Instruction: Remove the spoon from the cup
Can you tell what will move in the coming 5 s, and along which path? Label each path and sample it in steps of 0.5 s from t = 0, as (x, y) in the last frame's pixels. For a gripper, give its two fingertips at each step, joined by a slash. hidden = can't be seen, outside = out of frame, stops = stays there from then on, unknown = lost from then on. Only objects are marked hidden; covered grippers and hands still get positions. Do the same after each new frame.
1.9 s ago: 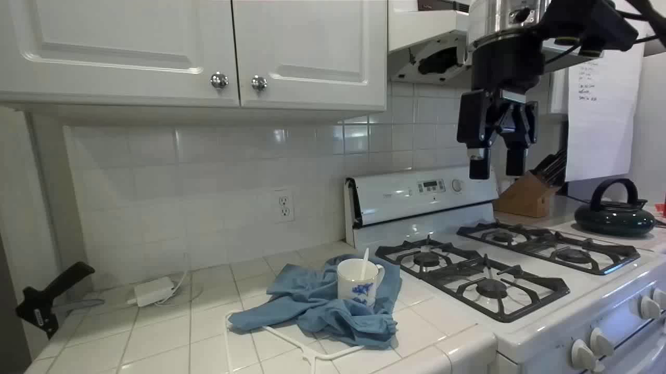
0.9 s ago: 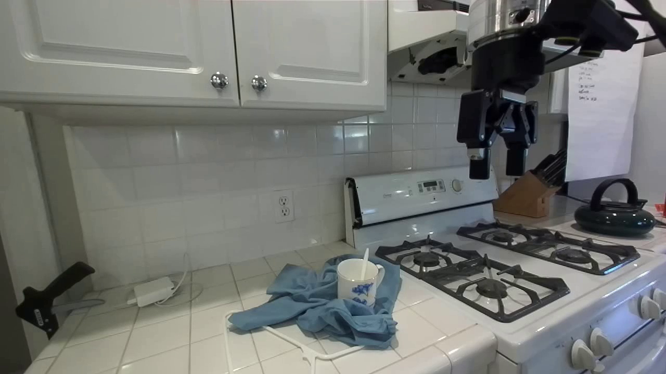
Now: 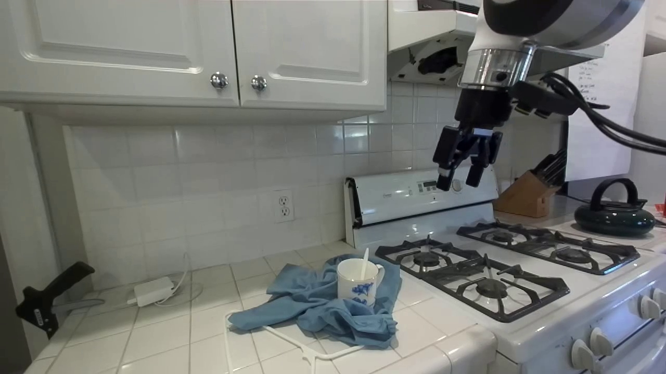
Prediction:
gripper: (471, 186)/(443, 190) (438, 195)/(414, 191) (418, 219)/(393, 217) (416, 224)/(391, 223) (413, 221)/(390, 217) (405, 227)/(385, 222) (391, 236)/(373, 230) (373, 242)/(360, 237) (372, 254)/(360, 250) stops

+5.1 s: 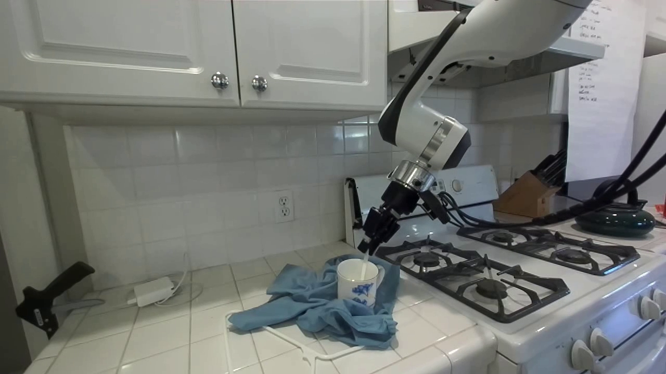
white plastic spoon: (362, 275) (362, 275) (361, 274) (360, 271) (359, 256) (363, 225) (369, 216) (358, 230) (339, 239) (330, 252) (329, 262)
gripper: (370, 254)/(363, 252) (370, 256)/(366, 254) (368, 255)/(364, 253) (365, 252)/(364, 252) (364, 244)/(363, 244) (375, 200)/(375, 199) (390, 193)/(389, 193) (377, 213)/(377, 212) (357, 221)/(357, 220) (344, 234)/(344, 233) (351, 256)/(346, 251)

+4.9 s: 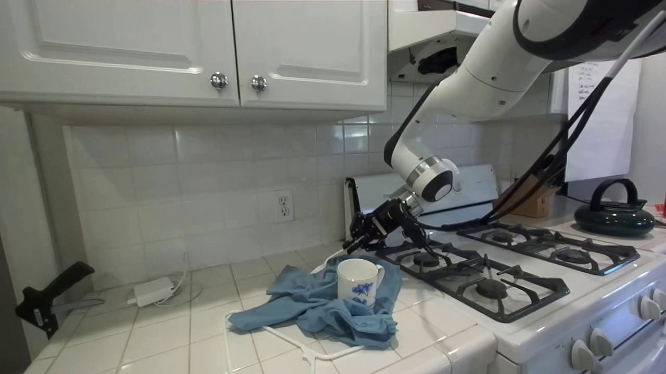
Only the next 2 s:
gripper: (349, 253)/(345, 249) (370, 257)/(352, 249) (406, 248)/(379, 251) (430, 224)/(401, 231) (437, 194)/(406, 198)

